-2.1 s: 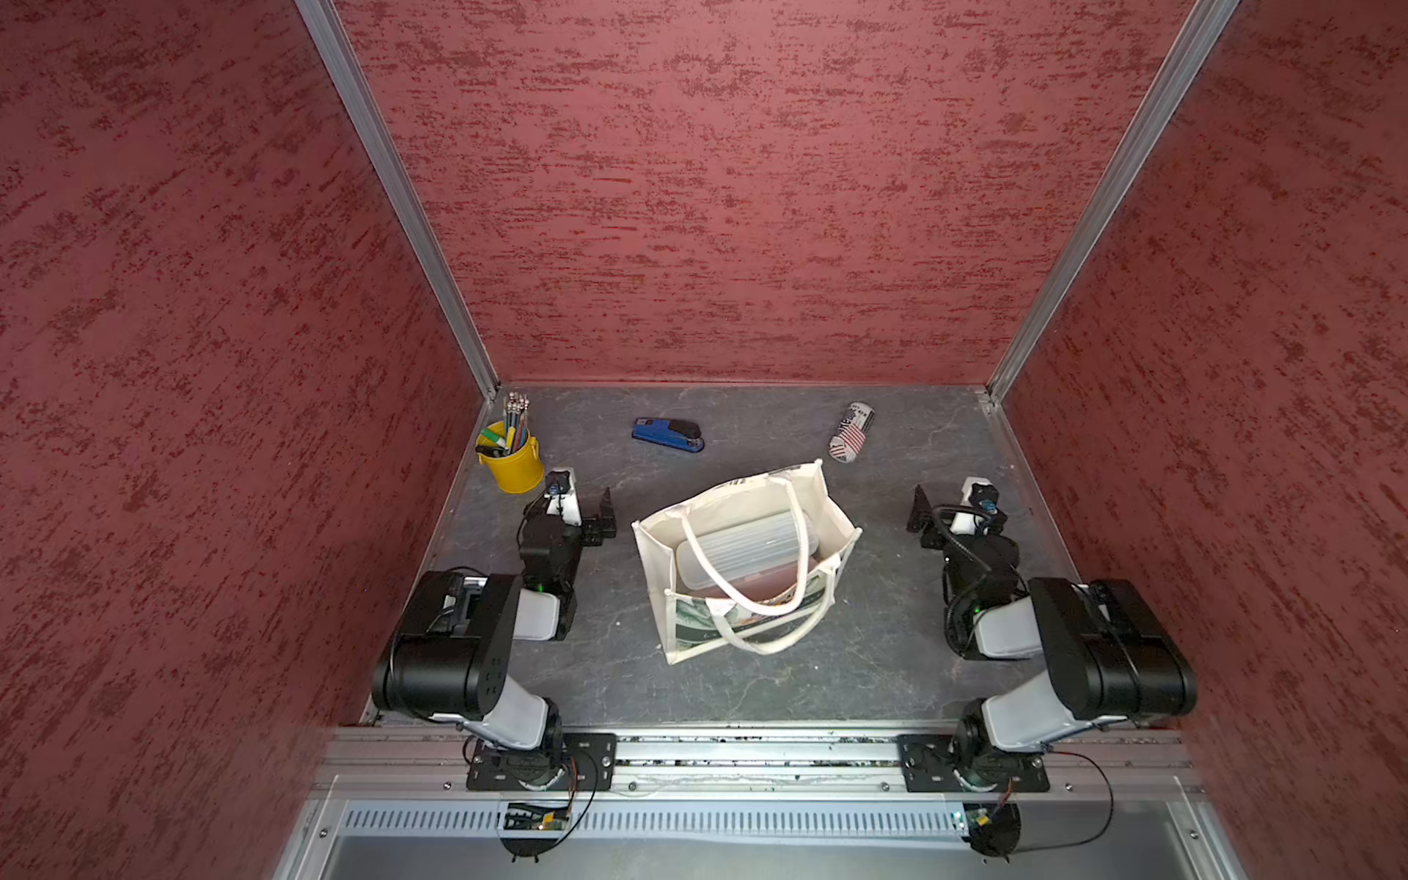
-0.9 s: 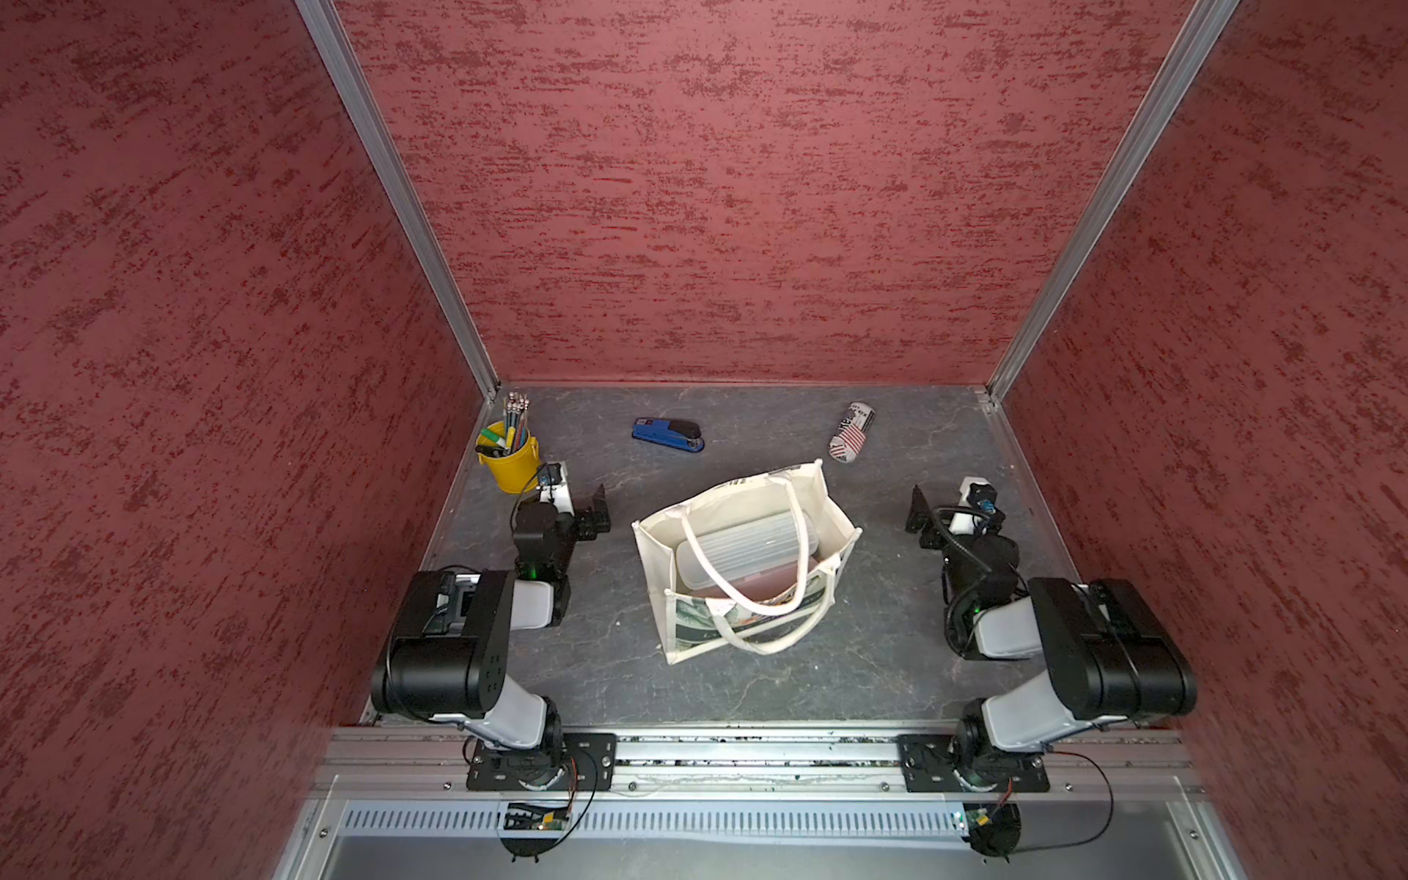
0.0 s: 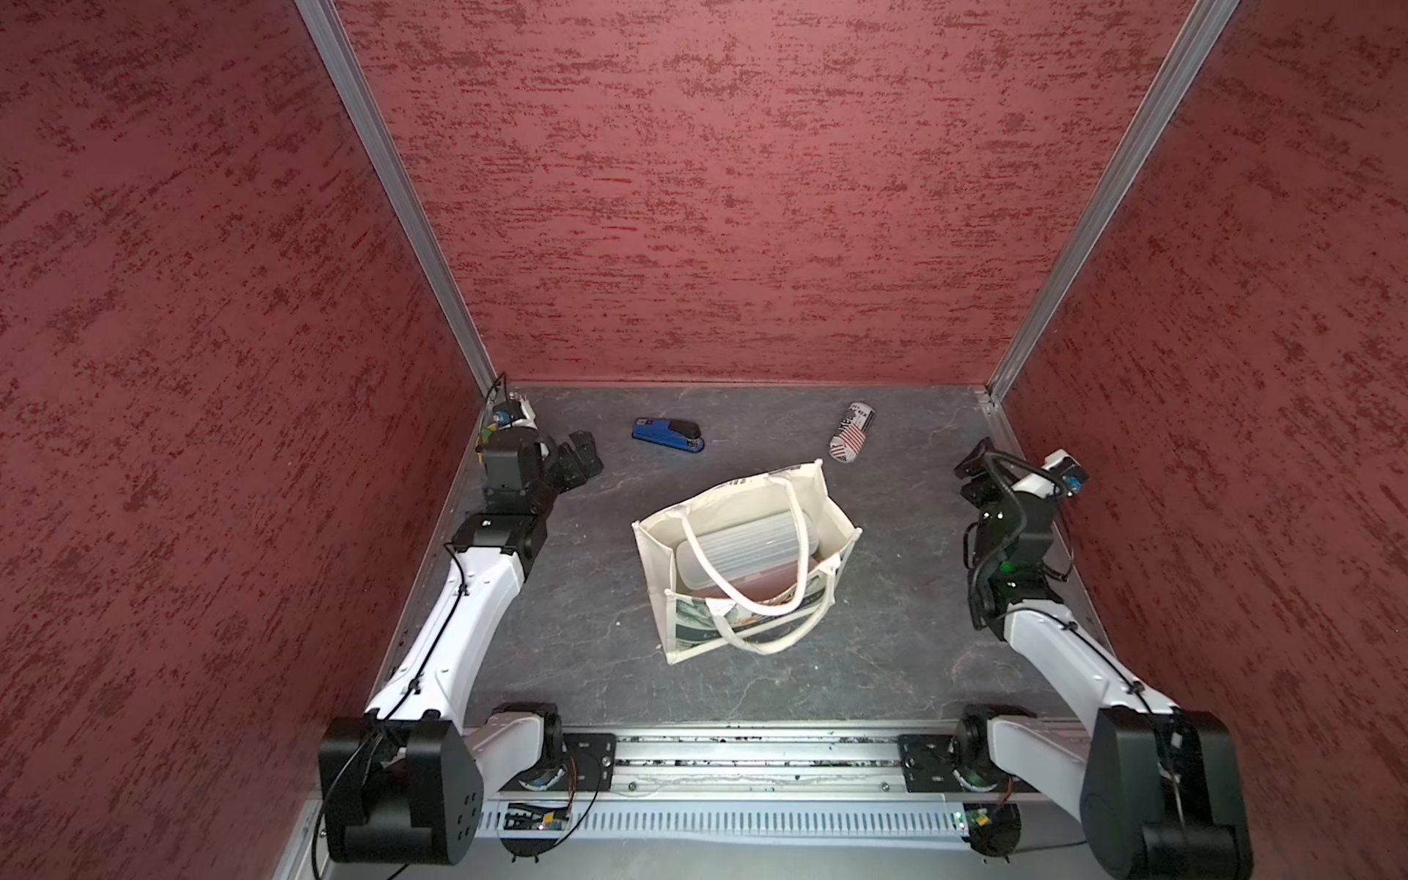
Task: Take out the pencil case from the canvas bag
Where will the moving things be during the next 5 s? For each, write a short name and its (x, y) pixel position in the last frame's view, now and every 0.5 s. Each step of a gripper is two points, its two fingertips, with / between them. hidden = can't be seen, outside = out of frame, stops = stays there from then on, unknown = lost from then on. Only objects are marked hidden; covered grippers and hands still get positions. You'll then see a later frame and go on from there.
robot's left gripper: (540, 457)/(591, 437) (590, 459)/(636, 445) (701, 577)/(743, 578) (723, 557)/(771, 557) (729, 522)/(780, 515) (663, 447)/(702, 424) (647, 440)/(686, 414) (691, 514)/(749, 504) (660, 524)/(720, 513) (715, 523)/(720, 522) (699, 480)/(701, 478)
robot's right gripper: (986, 440)/(1028, 476) (950, 462)/(992, 496) (943, 484)/(985, 516) stops

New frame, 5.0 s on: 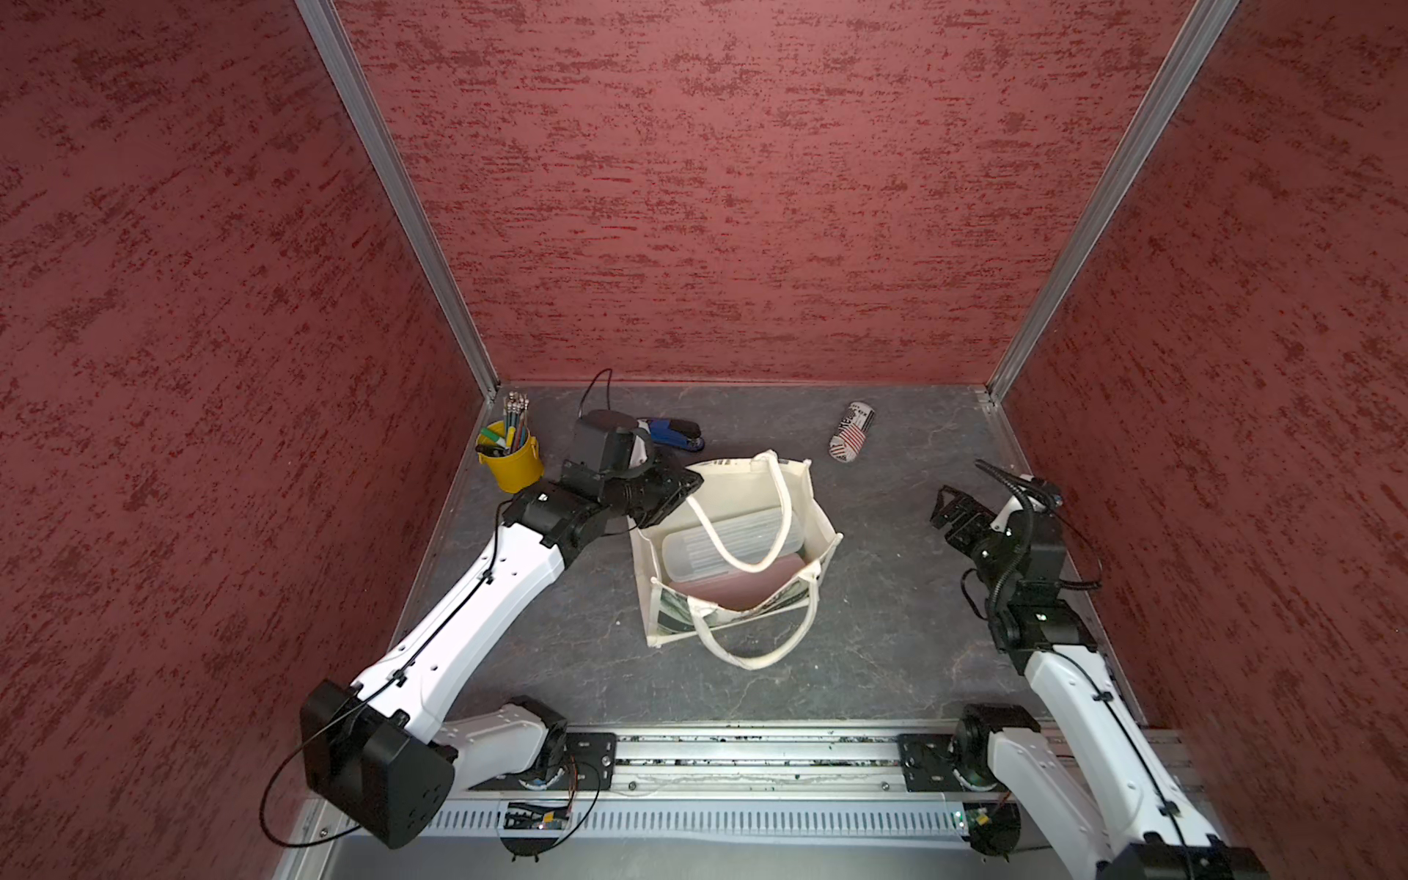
cream canvas tote bag: (735, 552) (715, 519) (717, 495) (717, 497) (717, 497) (717, 497) (717, 497) (719, 497) (700, 492) (680, 486) (686, 496)
translucent white pencil case: (730, 546) (715, 517) (719, 491) (719, 491) (719, 491) (719, 491) (719, 491) (722, 491) (694, 482) (667, 474) (675, 478)
translucent white pencil case: (726, 532) (717, 502) (722, 477) (722, 477) (722, 477) (722, 477) (722, 477) (724, 475) (690, 471) (656, 468) hidden
dark green pencil case: hidden hidden (713, 513) (713, 513) (713, 513) (713, 513) (713, 513) (715, 508) (697, 494) (679, 480) (695, 483)
pink pencil case: (737, 583) (700, 548) (704, 521) (704, 521) (704, 521) (704, 521) (704, 521) (706, 519) (701, 502) (695, 485) (713, 491)
robot's left gripper: (699, 480)/(701, 478) (715, 429)/(719, 411) (705, 367)/(707, 314) (711, 318)/(713, 265) (664, 310)/(710, 302) (670, 403)/(714, 431) (667, 404)/(699, 430) (684, 416)/(685, 418) (629, 419)/(631, 419) (599, 461)/(601, 461) (636, 486)/(638, 486)
robot's right gripper: (942, 489)/(985, 518) (943, 488)/(986, 517) (942, 489)/(986, 518) (942, 489)/(985, 518) (938, 490)/(980, 519) (936, 490)/(978, 519) (936, 490)/(977, 519) (936, 487)/(978, 516) (920, 440)/(958, 460) (792, 431)/(826, 432) (672, 466)/(712, 461)

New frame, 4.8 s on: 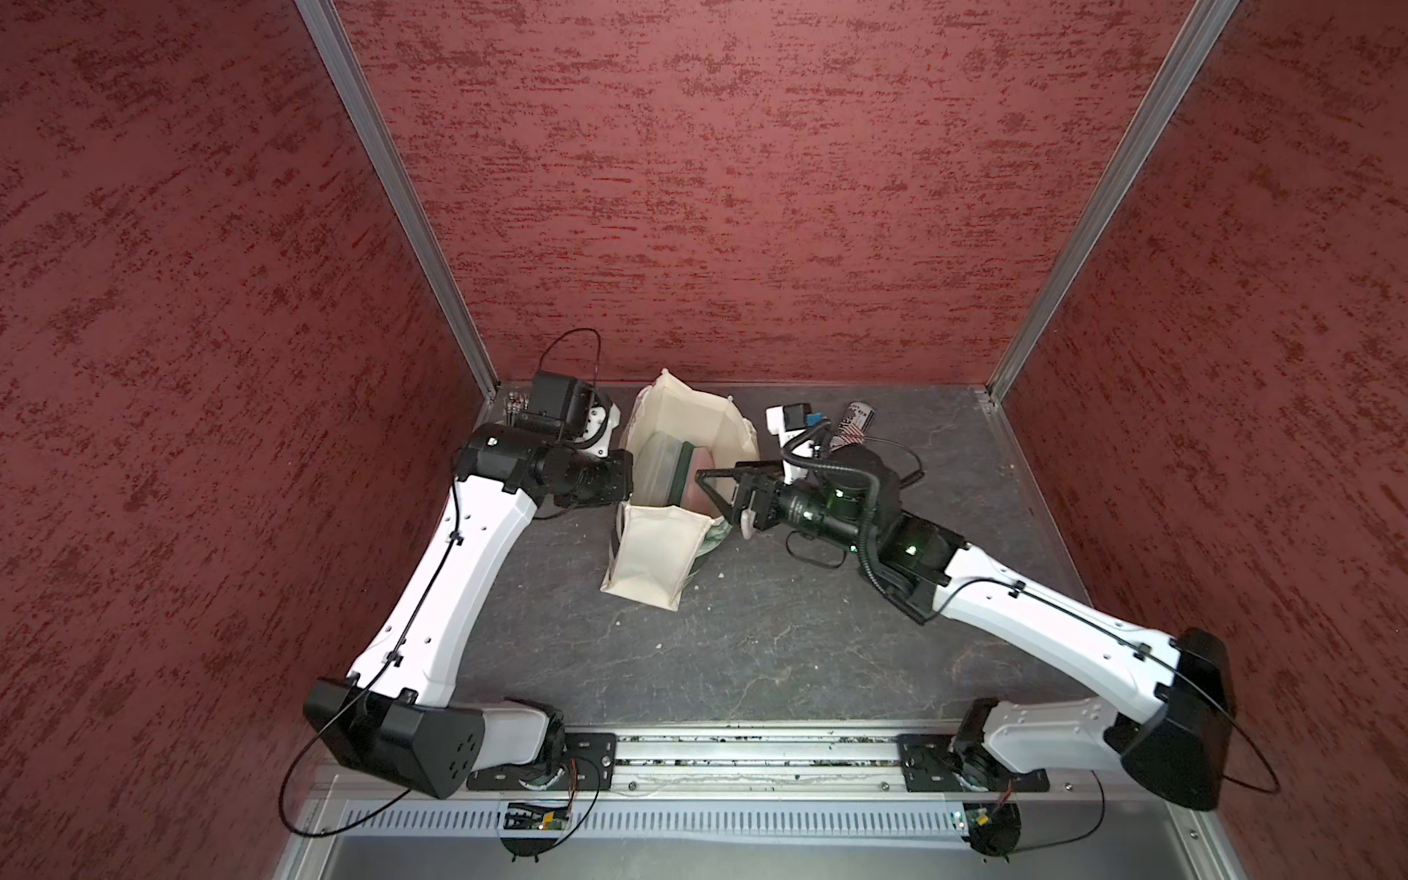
cream canvas tote bag: (680, 488) (708, 505) (772, 519) (792, 541) (800, 549) (804, 553) (802, 549) (789, 540) stops
translucent white pencil case: (664, 473) (702, 486) (770, 504) (788, 511) hidden hidden hidden hidden hidden hidden hidden
dark green pencil case: (680, 480) (722, 493) (772, 519) (783, 530) hidden hidden hidden hidden hidden hidden hidden
pink pencil case: (700, 484) (734, 506) (774, 539) (780, 555) hidden hidden hidden hidden hidden hidden hidden
robot's left gripper: (628, 487)/(630, 487) (657, 479)/(659, 480) (719, 490)/(720, 491) (744, 521)/(745, 523) (763, 530)/(765, 532) (777, 549)/(778, 551) (781, 558)/(783, 560) (773, 561)/(775, 563) (769, 577)/(770, 579) (769, 574)/(770, 576) (779, 571)/(781, 573)
robot's right gripper: (700, 473)/(737, 466) (687, 497)/(728, 499) (739, 561)/(777, 566) (789, 528)/(817, 537) (793, 555)/(816, 578) (790, 534)/(810, 559) (799, 512)/(811, 538) (777, 519)/(780, 527) (774, 534)/(775, 538) (798, 531)/(800, 539) (789, 540)/(799, 554)

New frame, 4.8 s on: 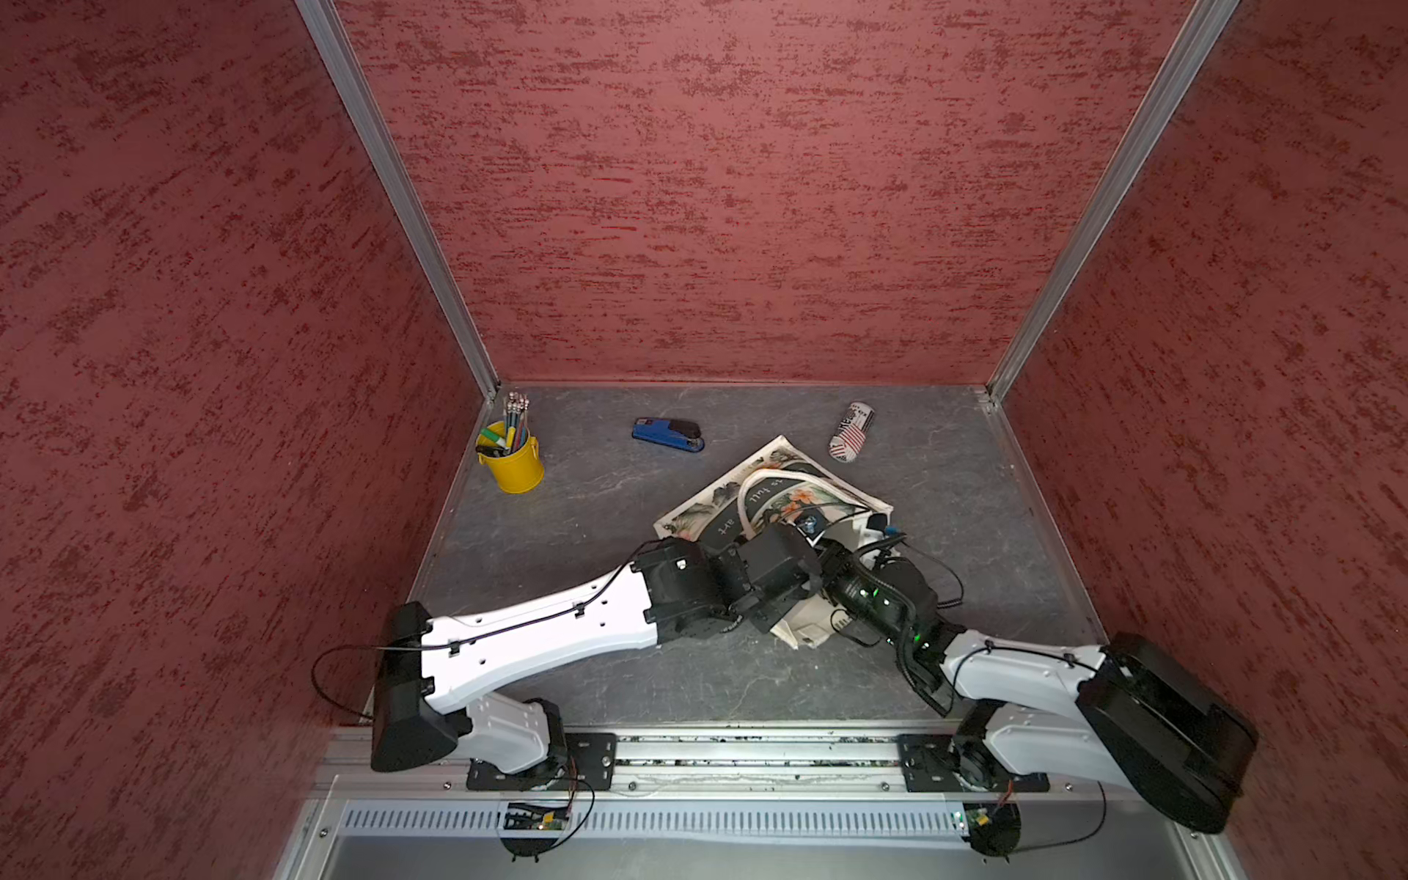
cream canvas tote bag: (779, 535) (782, 532) (785, 530) (788, 530) (789, 532) (790, 534) (792, 530) (790, 520) (767, 523) (746, 533) (730, 549)
translucent white pencil case: hidden hidden hidden hidden hidden hidden hidden (852, 550) (874, 548) (905, 522) (937, 502)
translucent white pencil case: hidden hidden hidden hidden hidden hidden hidden (804, 543) (777, 542) (752, 554) (734, 571)
dark green pencil case: hidden hidden hidden hidden hidden hidden hidden (803, 512) (768, 511) (742, 522) (725, 537)
robot's left gripper: (776, 568)/(777, 570) (780, 569)/(781, 571) (782, 567)/(784, 569) (786, 568)/(788, 570) (788, 571)/(790, 572) (791, 574)/(793, 576) (793, 564)/(795, 565) (767, 511)/(769, 513) (704, 474)/(706, 475) (670, 490)/(672, 491) (657, 511)/(659, 512)
robot's right gripper: (789, 534)/(796, 546) (797, 535)/(813, 553) (814, 567)/(841, 594) (804, 561)/(828, 589) (806, 550)/(823, 575) (811, 551)/(826, 573) (821, 547)/(837, 567) (838, 540)/(858, 559) (858, 539)/(881, 559) (877, 509)/(911, 531) (927, 482)/(965, 505)

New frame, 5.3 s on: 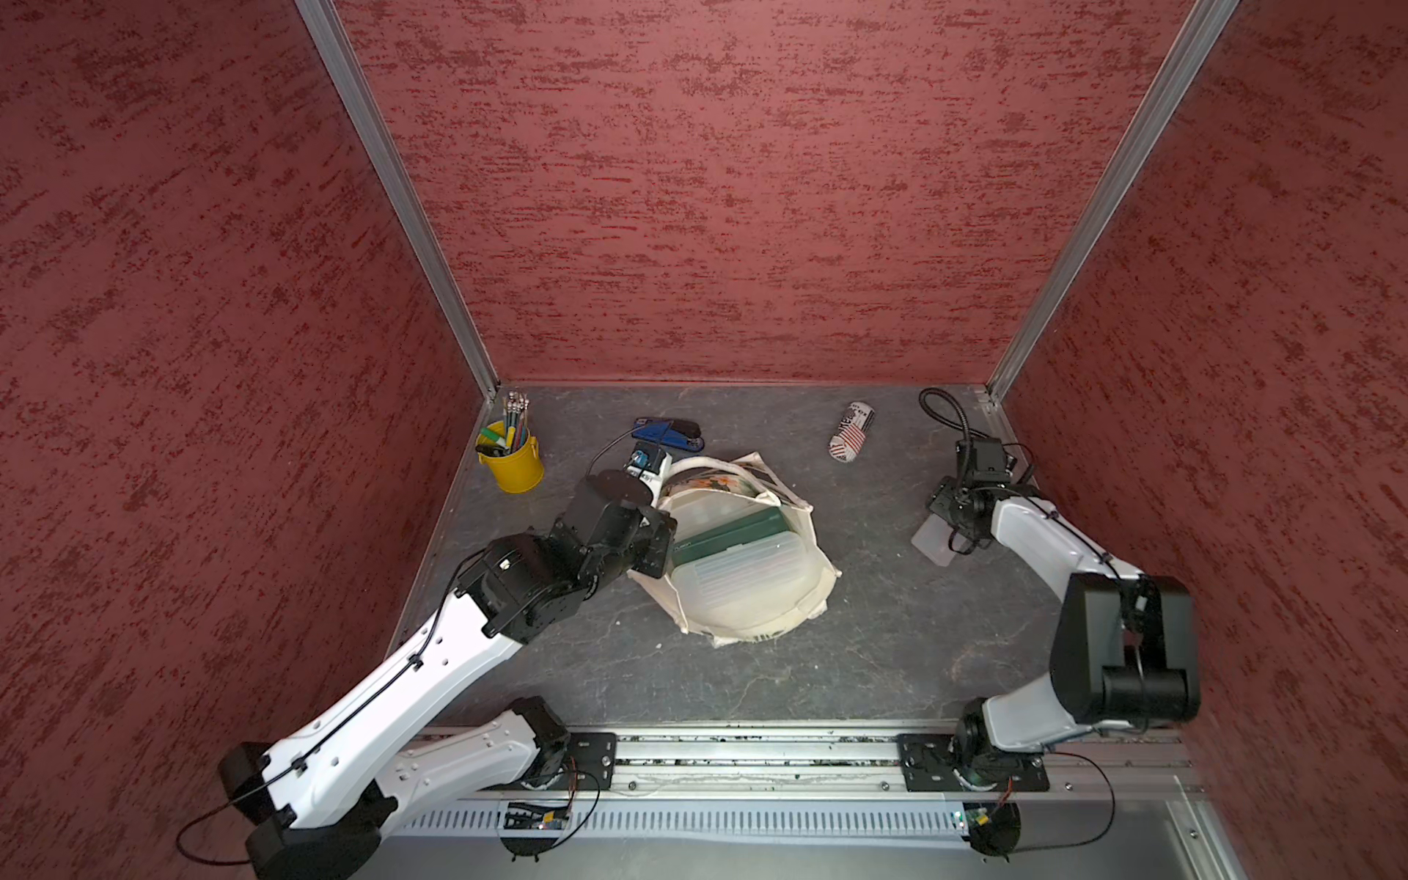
cream canvas tote bag: (735, 550) (746, 550) (748, 549) (758, 546) (769, 540) (776, 534) stops
translucent white pencil case: (741, 572) (750, 570) (754, 570) (772, 568) (792, 566) (805, 562) (811, 554) stops
dark green pencil case: (730, 537) (739, 537) (742, 537) (757, 537) (773, 537) (784, 532) stops
robot's left gripper: (665, 516)/(667, 517) (677, 521)/(679, 522) (681, 523)/(683, 524) (708, 534)/(710, 535) (732, 543)/(734, 544) (748, 540)/(750, 541) (758, 534)/(760, 535) (765, 536)/(767, 537) (769, 541)/(771, 542) stops
robot's right gripper: (939, 501)/(974, 525) (931, 484)/(970, 498) (921, 484)/(970, 505) (891, 439)/(932, 468) (847, 446)/(879, 471) (833, 492)/(856, 506) (823, 542)/(841, 552) (814, 579)/(837, 598) (809, 571)/(832, 606) (809, 558)/(829, 596) (803, 554)/(823, 592)

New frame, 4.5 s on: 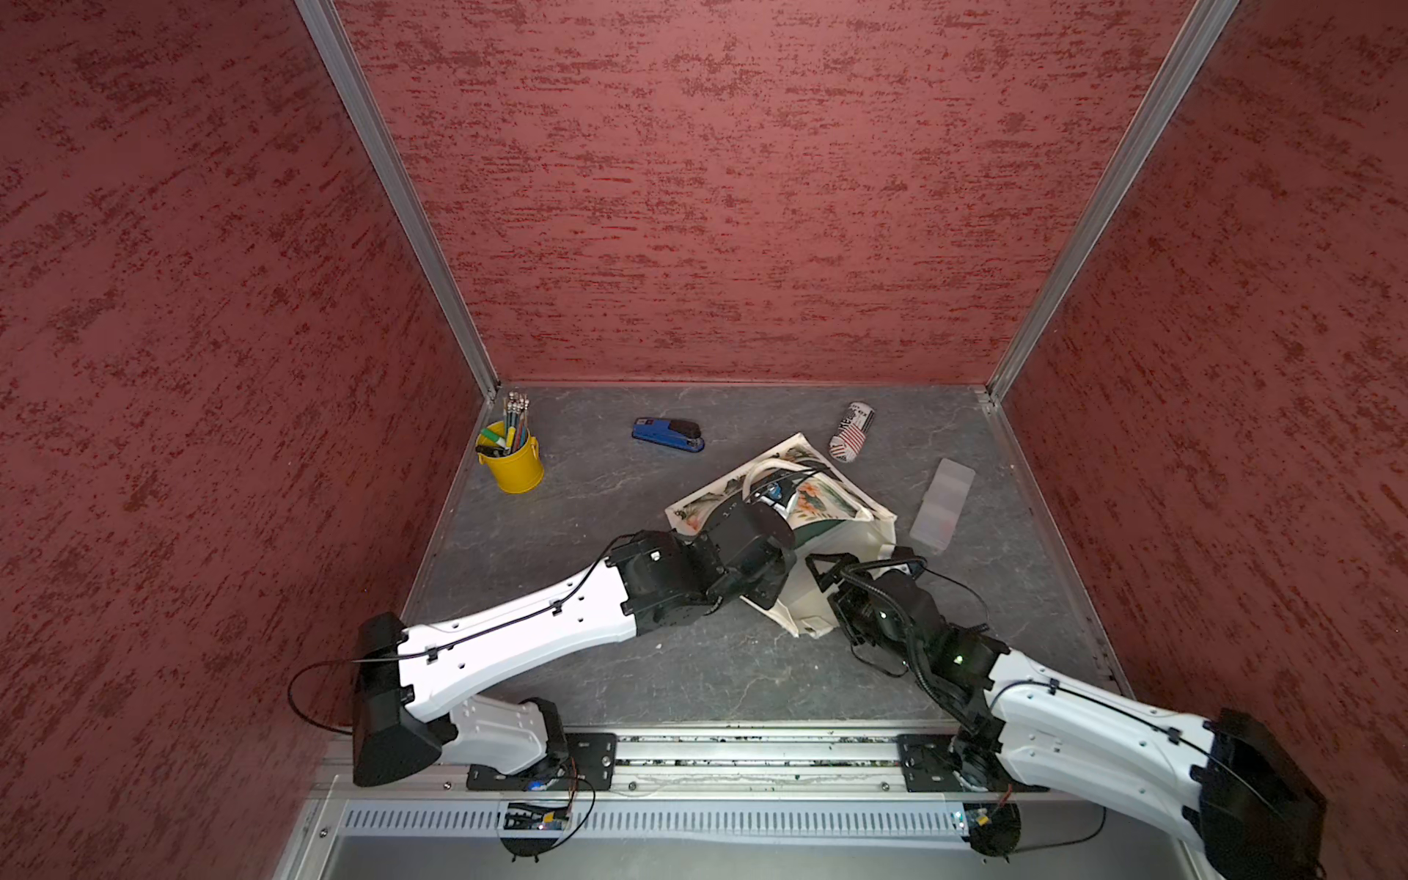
cream canvas tote bag: (785, 530) (785, 531) (785, 532) (785, 532) (785, 535) (785, 535) (788, 539) (790, 552) (788, 557) (766, 552) (746, 568)
translucent white pencil case: (816, 554) (816, 555) (816, 556) (816, 557) (816, 557) (816, 557) (814, 557) (807, 557) (816, 546) (834, 517) (847, 493)
dark green pencil case: (794, 532) (794, 533) (794, 534) (794, 535) (794, 537) (794, 537) (792, 539) (781, 548) (777, 546) (763, 543) (737, 559)
pink pencil case: hidden hidden hidden hidden hidden hidden hidden hidden (788, 572) (772, 565) (746, 579)
robot's left gripper: (774, 550)/(776, 551) (772, 551)/(774, 552) (773, 552)/(775, 553) (772, 554)/(774, 555) (773, 555)/(775, 557) (774, 555)/(776, 556) (772, 551)/(774, 552) (758, 535)/(760, 536) (745, 522)/(747, 523) (712, 517)/(714, 518) (674, 527)/(676, 528)
robot's right gripper: (809, 558)/(829, 596) (803, 554)/(823, 592) (800, 545)/(818, 583) (797, 554)/(819, 592) (787, 543)/(806, 578) (791, 543)/(806, 571) (789, 538)/(809, 560) (787, 538)/(814, 551) (787, 542)/(815, 550) (801, 513)/(825, 517) (812, 489)/(840, 493)

